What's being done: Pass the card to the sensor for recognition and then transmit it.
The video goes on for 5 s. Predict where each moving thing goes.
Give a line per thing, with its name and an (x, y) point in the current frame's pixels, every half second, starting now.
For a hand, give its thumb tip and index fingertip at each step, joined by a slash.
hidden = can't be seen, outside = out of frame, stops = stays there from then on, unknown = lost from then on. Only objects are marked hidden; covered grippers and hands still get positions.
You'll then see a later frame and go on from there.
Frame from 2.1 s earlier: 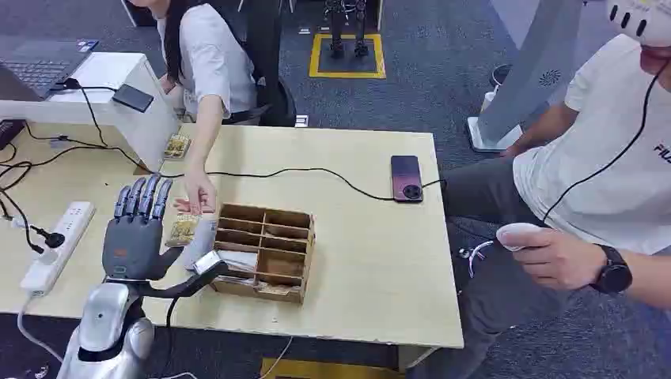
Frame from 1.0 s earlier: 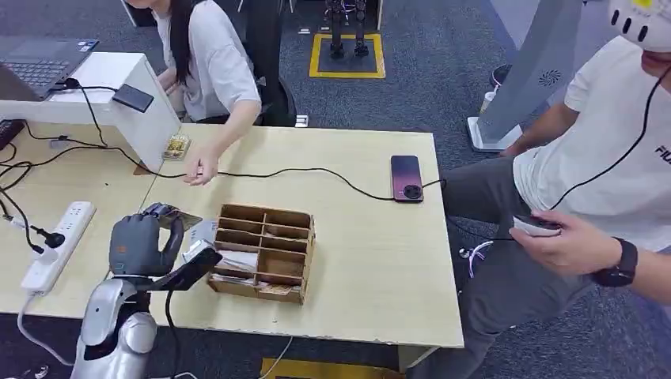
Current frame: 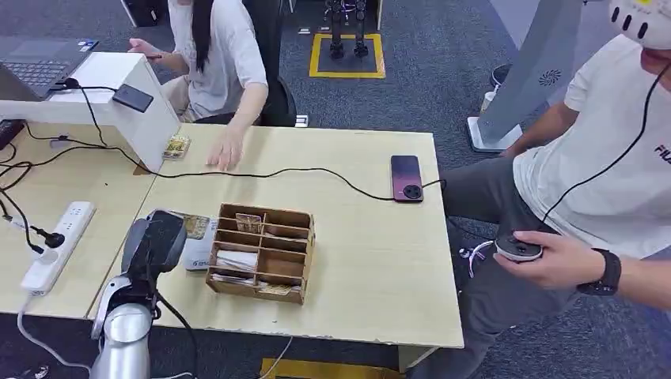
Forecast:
gold patterned card: (189, 225) (188, 231) (188, 236) (188, 242) (192, 237) stops
wooden card organizer: (262, 252) (270, 251) (277, 250) (285, 248) stops
white VR controller: (524, 251) (513, 257) (501, 262) (490, 268) (477, 264) (468, 263) (462, 265) (459, 264) (458, 264) stops
dark smartphone: (144, 55) (148, 60) (151, 65) (155, 70) (157, 71) (157, 71) hidden (102, 41) hidden hidden hidden
robot hand: (179, 223)/(174, 216) (179, 228)/(174, 221) (179, 233)/(173, 225) (179, 239)/(173, 230) (183, 233)/(176, 224) (185, 235)/(178, 226) stops
assistant's right-side hand: (213, 156)/(210, 165) (222, 172)/(226, 182) (232, 187)/(243, 199) (241, 203)/(260, 216) (224, 201)/(236, 205) (200, 214)/(223, 225) (204, 218)/(225, 234) stops
assistant's left-side hand: (130, 41)/(129, 50) (135, 45)/(135, 54) (141, 50)/(141, 59) (146, 54)/(147, 63) (147, 55)/(148, 64) (147, 55)/(148, 64) (126, 45)/(129, 54) (116, 36)/(107, 46) (114, 39)/(112, 49) stops
operator's hand: (514, 235)/(495, 257) (502, 241)/(485, 262) (490, 247)/(475, 268) (478, 253)/(465, 274) (465, 249)/(454, 270) (457, 248)/(446, 270) (451, 251)/(440, 272) (448, 250)/(438, 271) stops

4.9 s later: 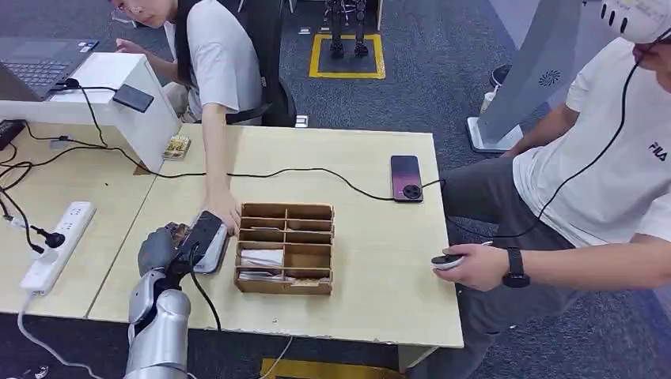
gold patterned card: (193, 237) (194, 239) (193, 237) (188, 221) (170, 186) (172, 150) (184, 137) (189, 138) (175, 143) (172, 148) (173, 149)
white VR controller: (453, 265) (454, 265) (462, 258) (490, 232) (488, 187) (475, 169) (489, 176) (546, 180) (597, 187) (587, 194) (575, 194)
robot hand: (185, 235)/(180, 226) (186, 237)/(181, 228) (185, 235)/(179, 227) (180, 222)/(166, 218) (162, 188)/(151, 180) (168, 151)/(158, 139) (178, 154)/(154, 116) (205, 194)/(164, 120) (244, 244)/(221, 177) (248, 290)/(260, 234) (243, 305)/(266, 254)
assistant's right-side hand: (206, 217)/(230, 233) (207, 220)/(229, 239) (207, 221)/(230, 240) (207, 217)/(230, 233) (191, 198)/(215, 216) (199, 151)/(202, 171) (203, 133)/(196, 146) (201, 133)/(197, 145) (177, 132)/(174, 145) (174, 137)/(169, 152) (171, 142)/(165, 161)
operator's hand: (443, 250)/(434, 271) (444, 251)/(434, 272) (452, 245)/(441, 263) (487, 218)/(464, 230) (490, 170)/(462, 179) (479, 152)/(449, 158) (494, 158)/(464, 166) (549, 164)/(520, 169) (595, 171)/(567, 175) (584, 178)/(555, 182) (572, 178)/(544, 184)

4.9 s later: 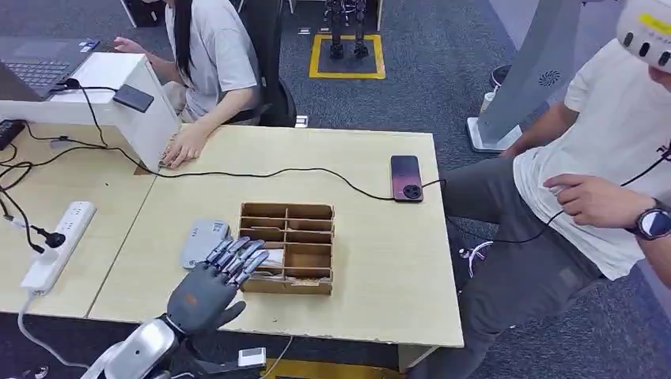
brown and gold card: hidden hidden hidden hidden hidden hidden hidden (252, 284) (217, 216) (187, 161) (163, 115)
wooden card organizer: (285, 248) (285, 248) (285, 248) (285, 248) (285, 248) (285, 248) (285, 248) (276, 261) stops
white VR controller: (577, 194) (569, 194) (565, 195) (562, 196) (551, 189) (546, 193) (549, 194) (550, 195) (629, 120) (598, 139) (537, 177)
robot hand: (243, 305)/(266, 254) (240, 305)/(266, 254) (238, 309)/(264, 257) (237, 314)/(262, 262) (243, 310)/(265, 254) (250, 304)/(268, 248) (252, 303)/(269, 249) (252, 286)/(260, 275) (215, 215)/(222, 204) (182, 158)/(189, 146) (157, 114)/(164, 101)
assistant's right-side hand: (171, 142)/(165, 161) (171, 142)/(165, 159) (170, 141)/(166, 158) (168, 139)/(168, 157) (179, 131)/(176, 143) (176, 131)/(176, 147) (177, 133)/(176, 148) (177, 134)/(175, 148) (177, 134)/(175, 147) (180, 125)/(179, 134) (186, 103)/(190, 115)
operator's hand: (574, 178)/(545, 183) (566, 179)/(538, 185) (562, 180)/(534, 186) (560, 181)/(532, 188) (548, 176)/(521, 182) (543, 179)/(516, 186) (546, 180)/(520, 189) (548, 181)/(522, 188) (631, 107)/(606, 118) (605, 122)/(574, 139) (542, 160)/(512, 180)

